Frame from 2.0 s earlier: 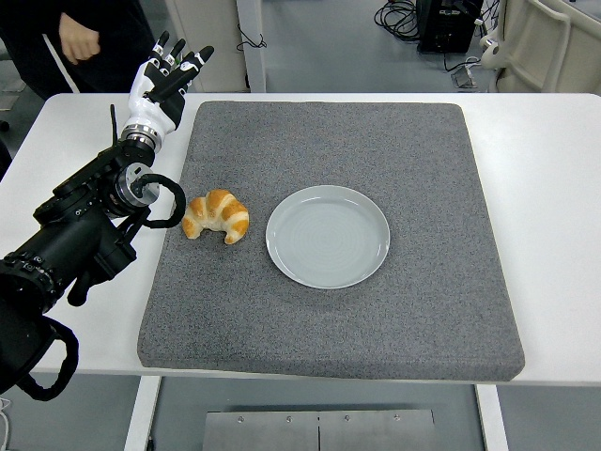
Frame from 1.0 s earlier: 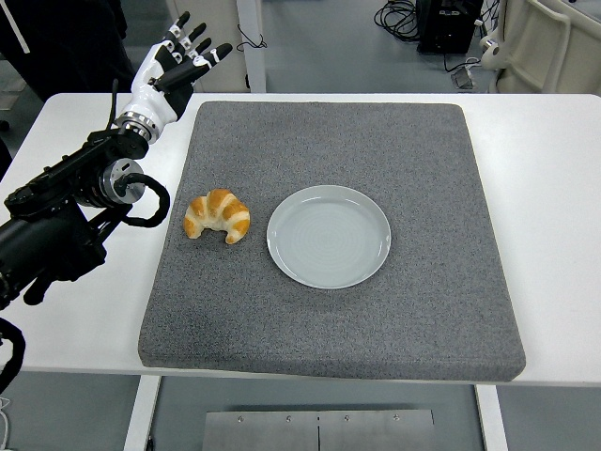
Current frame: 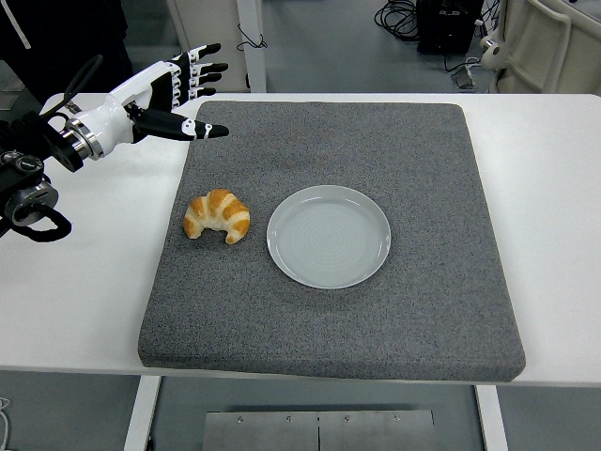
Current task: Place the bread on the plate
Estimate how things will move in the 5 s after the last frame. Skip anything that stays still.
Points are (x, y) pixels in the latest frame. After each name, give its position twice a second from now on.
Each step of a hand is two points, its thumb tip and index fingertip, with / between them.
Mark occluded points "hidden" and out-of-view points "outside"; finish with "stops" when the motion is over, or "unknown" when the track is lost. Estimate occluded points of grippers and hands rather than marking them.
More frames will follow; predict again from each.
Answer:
golden croissant: (217, 214) (217, 214) (217, 214) (217, 214) (217, 214) (217, 214) (222, 209) (221, 206) (213, 162) (208, 96) (238, 84)
black and white robot hand: (227, 132)/(220, 46) (210, 180)/(221, 90) (201, 207)/(222, 120) (200, 228)/(226, 147) (210, 238)/(240, 159) (212, 236)/(241, 160) (220, 225)/(245, 181) (220, 220)/(242, 186) (211, 175)/(232, 143) (207, 112)/(226, 75) (236, 101)/(257, 63)

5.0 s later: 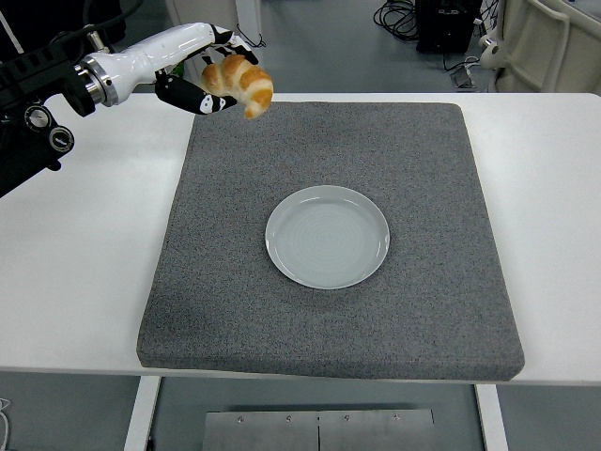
golden croissant: (238, 84) (290, 91) (325, 114) (338, 147) (335, 182) (334, 210) (333, 228) (328, 234) stops
black and white robot hand: (236, 101)/(257, 63) (288, 108)/(314, 68) (321, 129)/(351, 92) (333, 162)/(363, 128) (331, 195)/(360, 165) (331, 222)/(358, 195) (330, 239)/(356, 213) (325, 246)/(352, 218) (324, 246)/(358, 199) (320, 226)/(354, 143) (314, 165)/(320, 76)

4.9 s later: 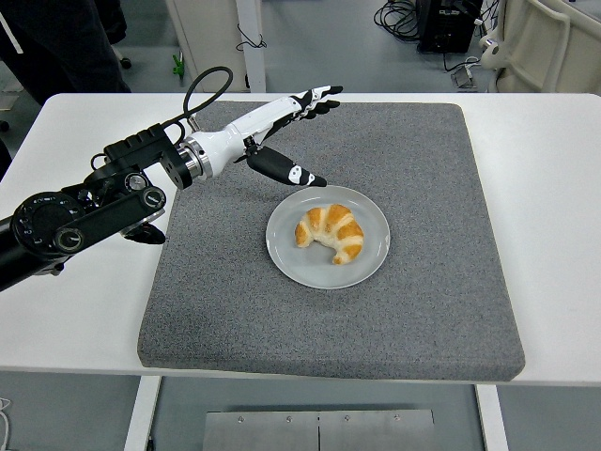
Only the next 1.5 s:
black and white robot hand: (326, 183)/(342, 88) (279, 112)/(257, 41) (251, 80)/(211, 34) (227, 63)/(184, 39)

